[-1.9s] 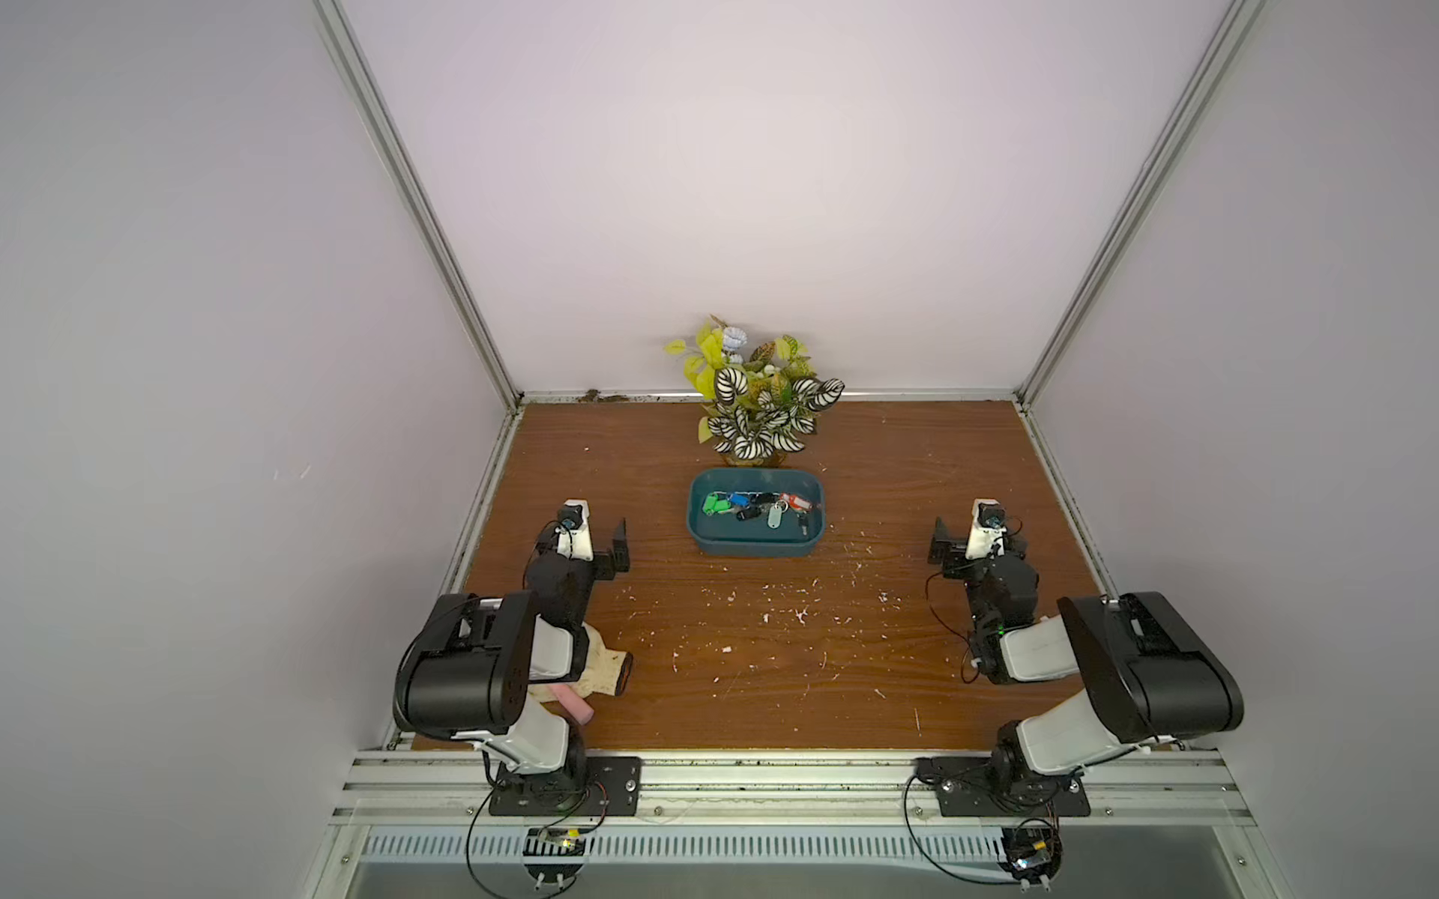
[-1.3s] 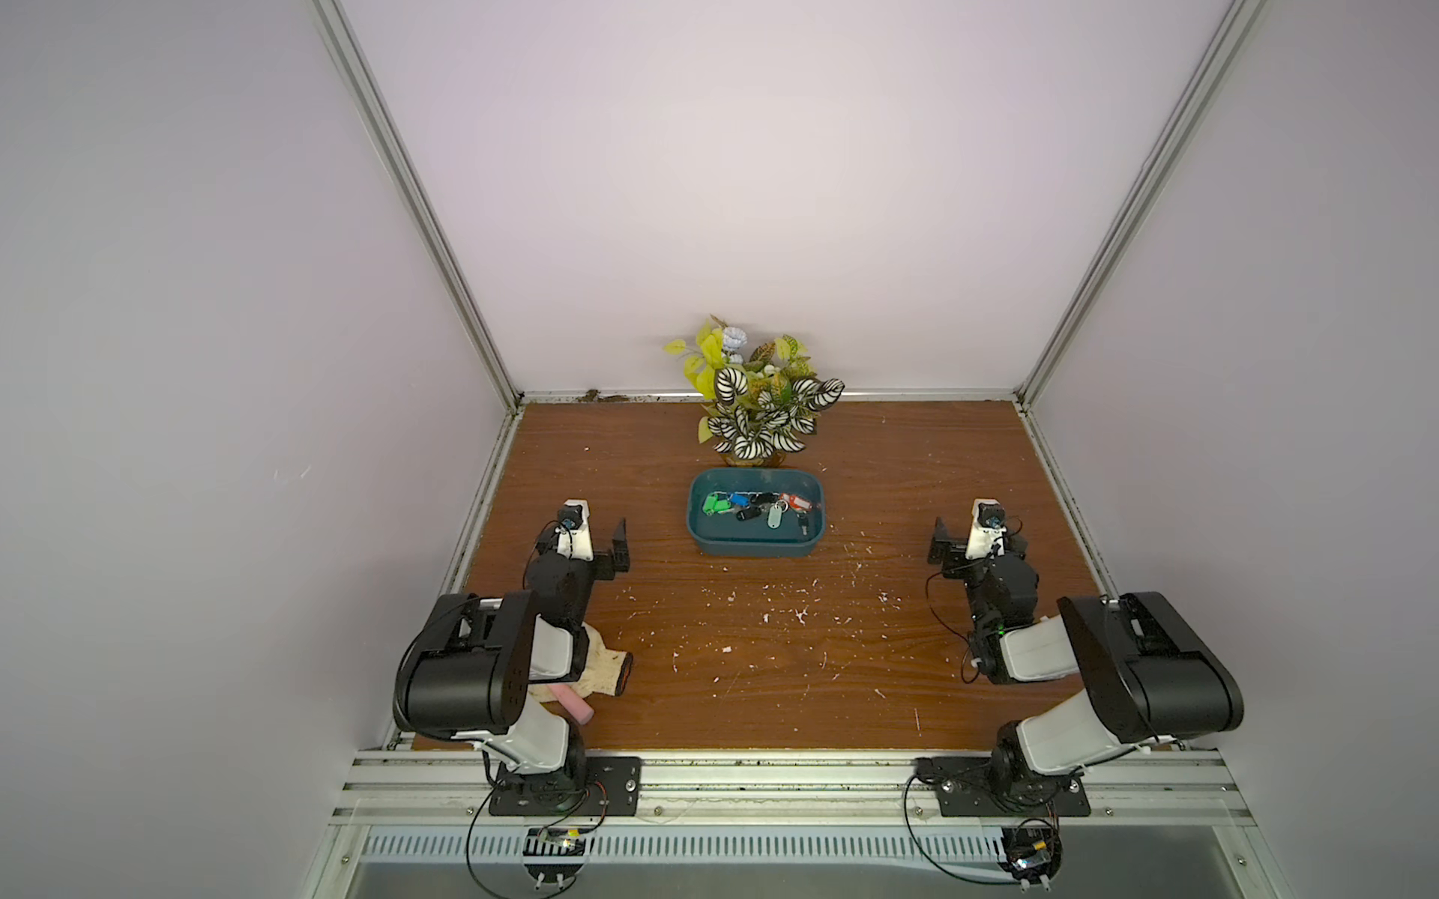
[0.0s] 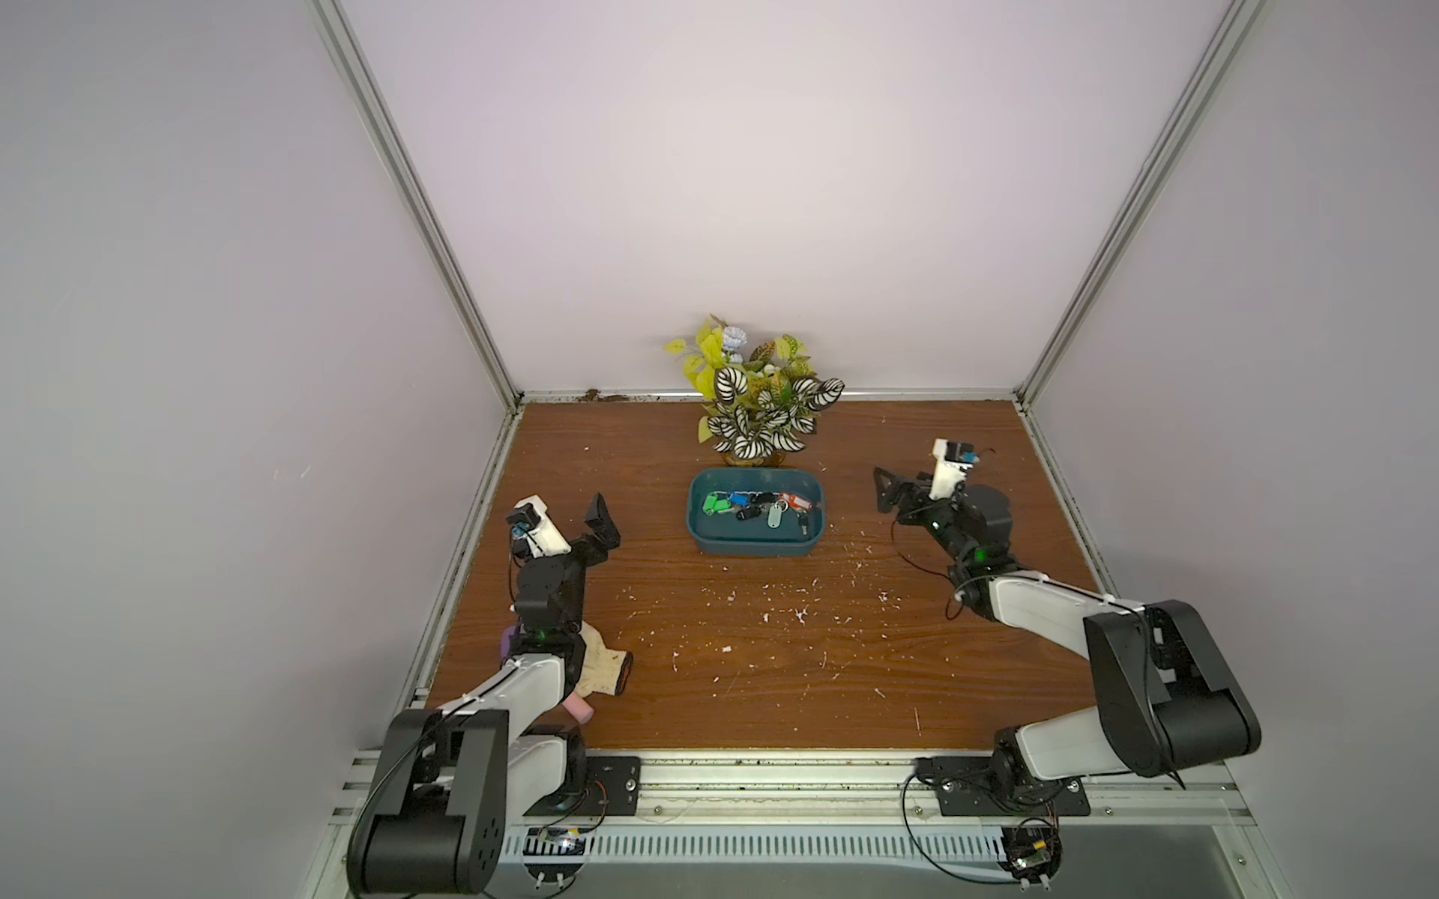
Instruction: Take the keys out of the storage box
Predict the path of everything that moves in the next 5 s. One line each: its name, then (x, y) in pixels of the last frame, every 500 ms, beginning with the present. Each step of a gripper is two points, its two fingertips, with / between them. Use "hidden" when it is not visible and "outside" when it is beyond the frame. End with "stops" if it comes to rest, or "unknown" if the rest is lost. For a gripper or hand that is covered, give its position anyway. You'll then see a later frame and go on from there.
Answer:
key with black tag: (764, 499) (764, 499) (764, 499) (764, 499) (764, 499) (764, 499) (781, 508) (797, 517) (853, 564) (847, 599) (821, 608)
robot's left gripper: (553, 515)/(602, 498) (566, 512)/(614, 497) (568, 511)/(617, 497) (568, 511)/(617, 497) (567, 511)/(615, 497) (566, 512)/(614, 498) (566, 513)/(614, 498) (571, 512)/(618, 498) (637, 490)/(683, 489) (696, 485)/(744, 495) (716, 485)/(763, 495)
robot's right gripper: (873, 470)/(914, 472) (766, 495)/(798, 476) (765, 503)/(787, 490) (753, 496)/(773, 486) (750, 491)/(764, 486) (750, 488)/(755, 487) (753, 488)/(753, 488) (767, 484)/(767, 483) (850, 496)/(850, 496) (832, 585)/(832, 584) (813, 601)/(813, 601)

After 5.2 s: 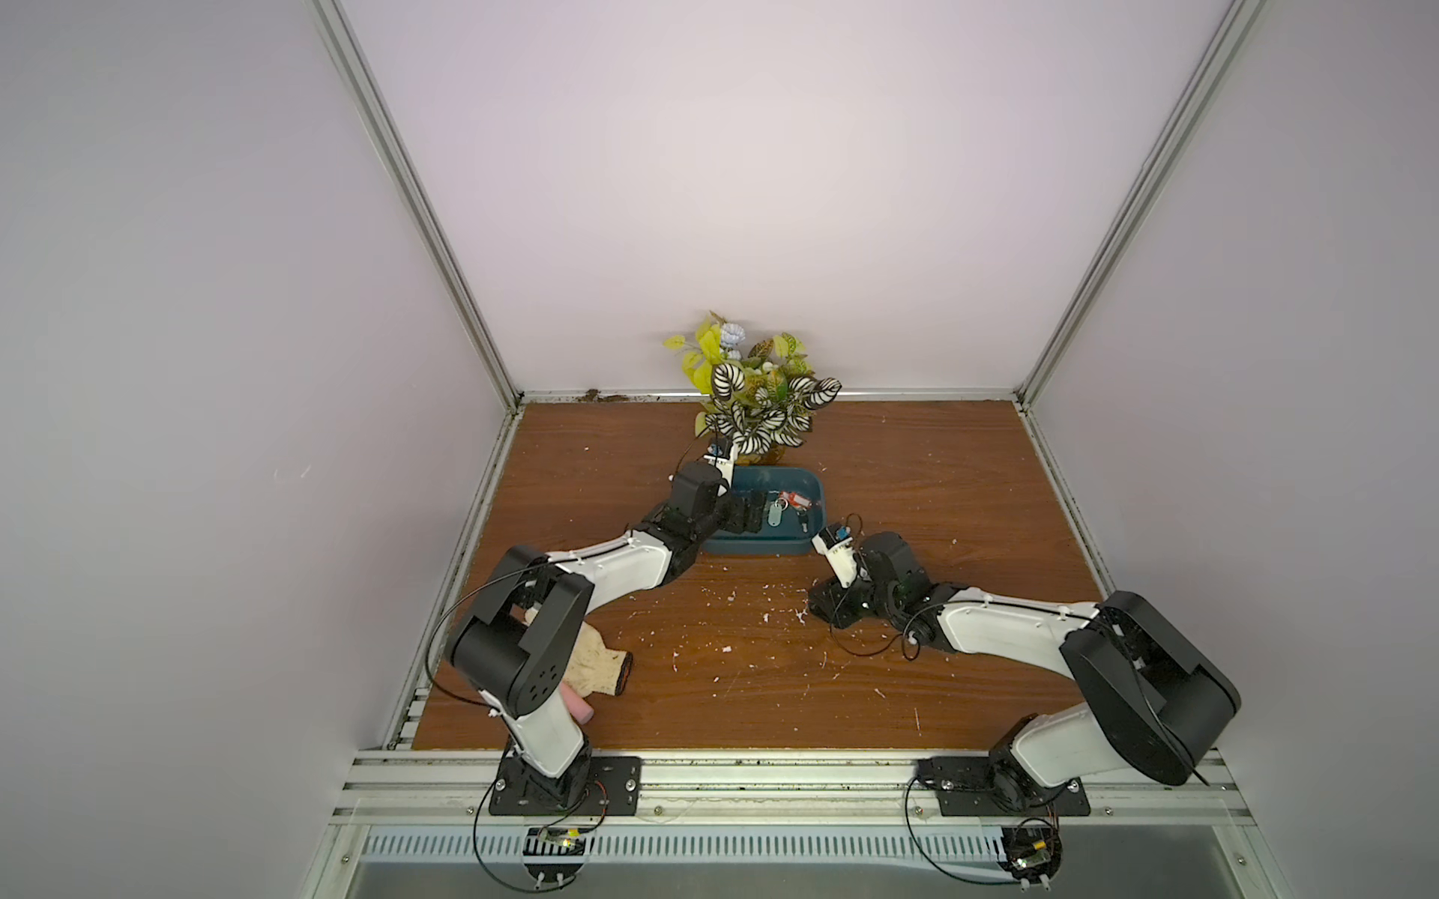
robot's left gripper: (721, 485)/(768, 495) (741, 491)/(778, 499) (749, 497)/(773, 503) (755, 500)/(766, 503) (763, 501)/(763, 501) (766, 484)/(766, 484) (764, 482)/(764, 482) (768, 575)/(768, 575) (766, 610)/(766, 610) (766, 596)/(777, 599) (743, 591)/(776, 602)
robot's right gripper: (809, 592)/(816, 589) (806, 548)/(849, 527) (817, 543)/(862, 524) stops

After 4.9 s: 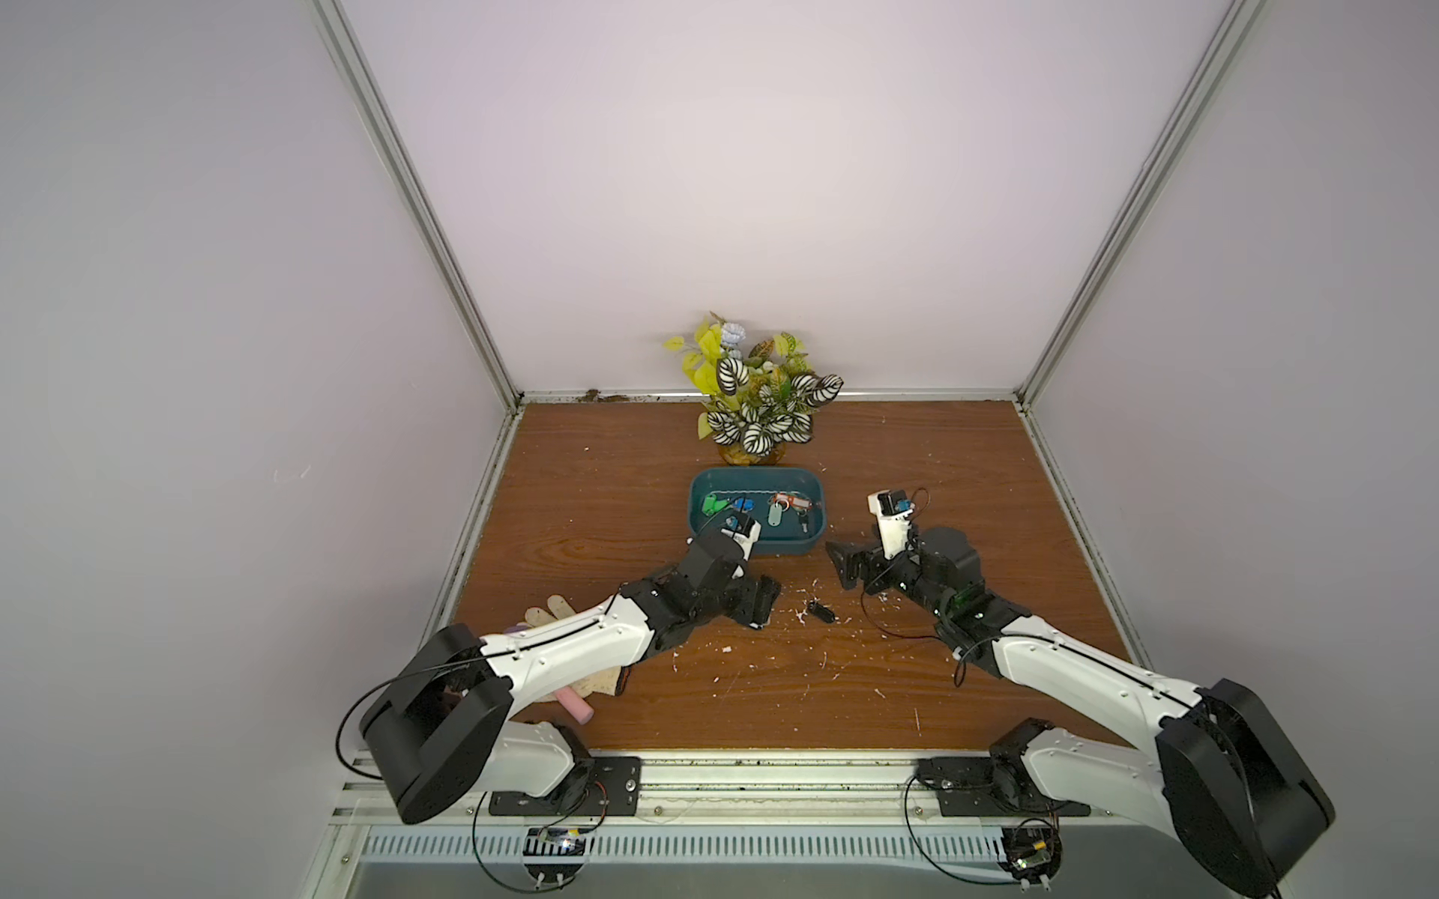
robot's left gripper: (743, 577)/(781, 589) (742, 622)/(766, 629) (755, 607)/(772, 612) (724, 561)/(770, 573) (678, 524)/(732, 533) (653, 532)/(709, 537) (630, 522)/(685, 522) stops
robot's right gripper: (827, 544)/(870, 527) (826, 546)/(869, 528) (826, 546)/(869, 529) (808, 547)/(849, 528) (742, 506)/(776, 487) (726, 506)/(755, 488) (728, 499)/(757, 485) (749, 490)/(774, 482) (761, 490)/(784, 485) (766, 488)/(771, 487) (766, 486)/(767, 486)

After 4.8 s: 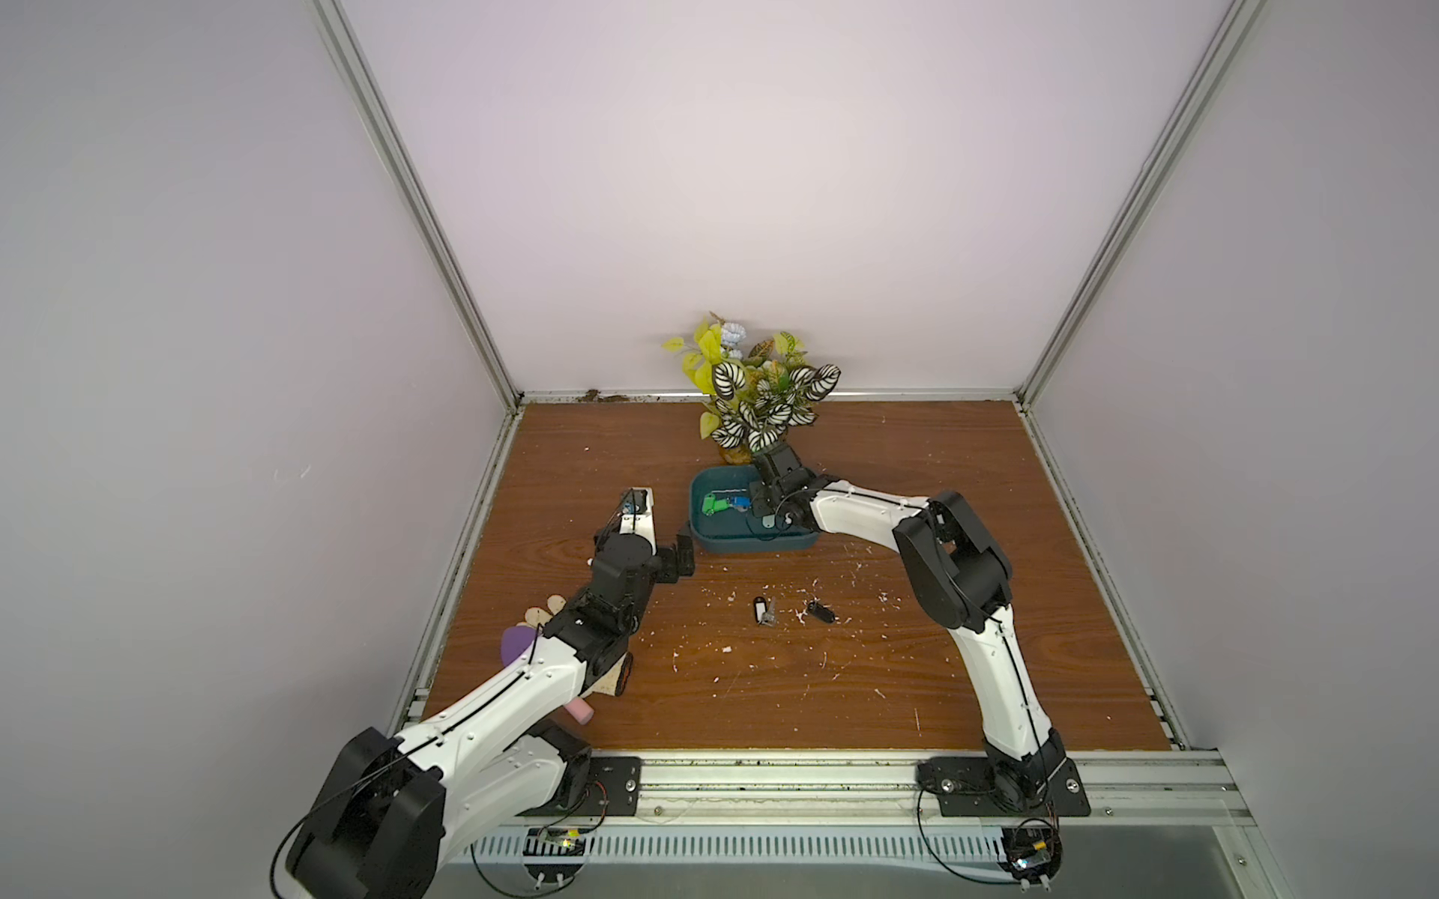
robot's left gripper: (632, 522)/(687, 523) (632, 522)/(687, 523) (634, 521)/(690, 523) (657, 520)/(708, 524) (696, 517)/(745, 523) (708, 514)/(757, 520) (739, 494)/(789, 503) (769, 491)/(809, 502) (770, 500)/(800, 507) (774, 496)/(791, 499) (778, 498)/(780, 499)
robot's right gripper: (767, 486)/(768, 486) (763, 476)/(763, 476) (767, 490)/(768, 490) (810, 624)/(811, 623) (818, 641)/(819, 641) (811, 656)/(820, 648) (822, 600)/(865, 571) (864, 551)/(917, 543) (862, 543)/(912, 536) stops

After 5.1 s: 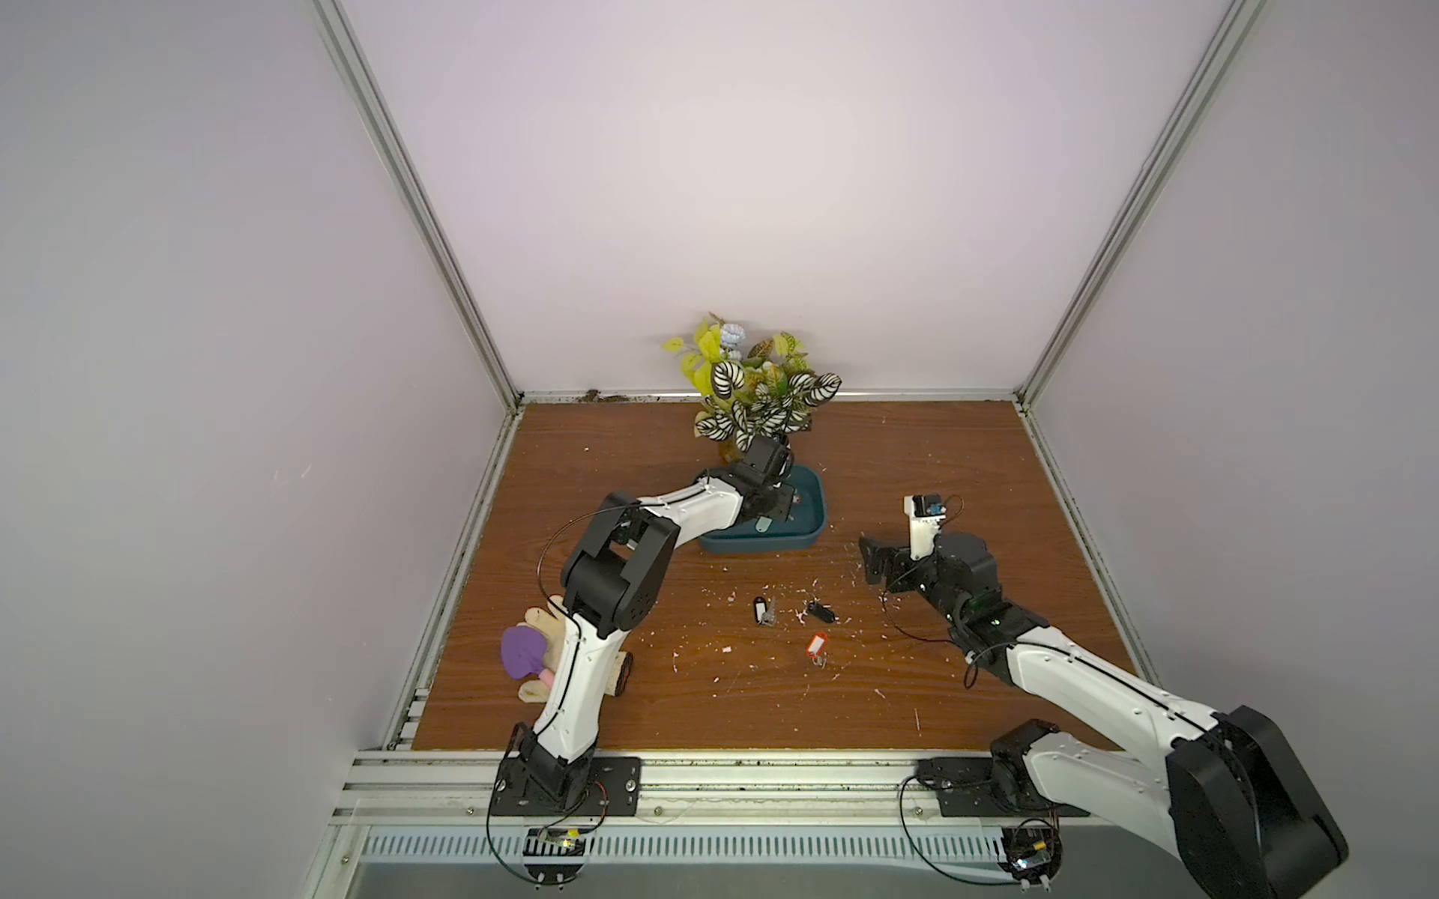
robot's left gripper: (778, 497)/(778, 497) (774, 488)/(790, 492) (791, 502)/(805, 506) (804, 503)/(804, 503) (799, 495)/(799, 495) (798, 496)/(812, 499) (800, 491)/(816, 495) (778, 492)/(789, 494) stops

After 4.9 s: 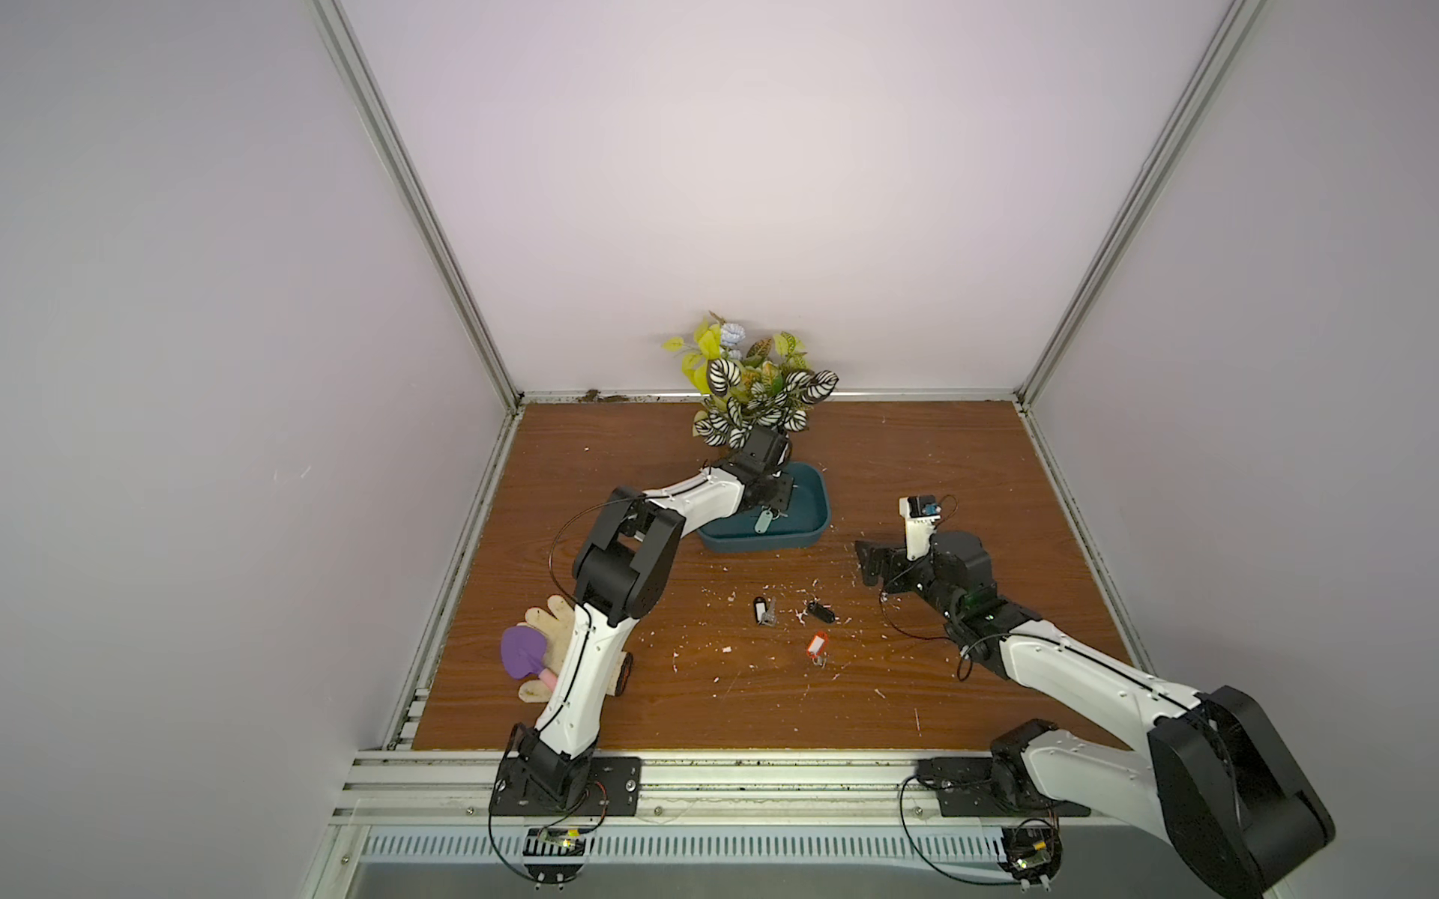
key with red tag: hidden hidden hidden (755, 524) hidden hidden (724, 611) stops
robot's left gripper: (776, 488)/(782, 489) (780, 490)/(780, 490) (776, 487)/(776, 487) (764, 499)/(764, 499) (727, 555)/(727, 555) (720, 591)/(721, 591) (692, 573)/(727, 576) (654, 499)/(694, 490) (685, 502)/(713, 496) stops
robot's right gripper: (857, 542)/(904, 537) (857, 542)/(904, 536) (856, 536)/(901, 530) (846, 542)/(887, 533) (799, 565)/(837, 548) (792, 550)/(833, 536) (789, 537)/(831, 522) (762, 509)/(796, 494) (728, 500)/(750, 489) (715, 493)/(734, 486) (732, 488)/(732, 488)

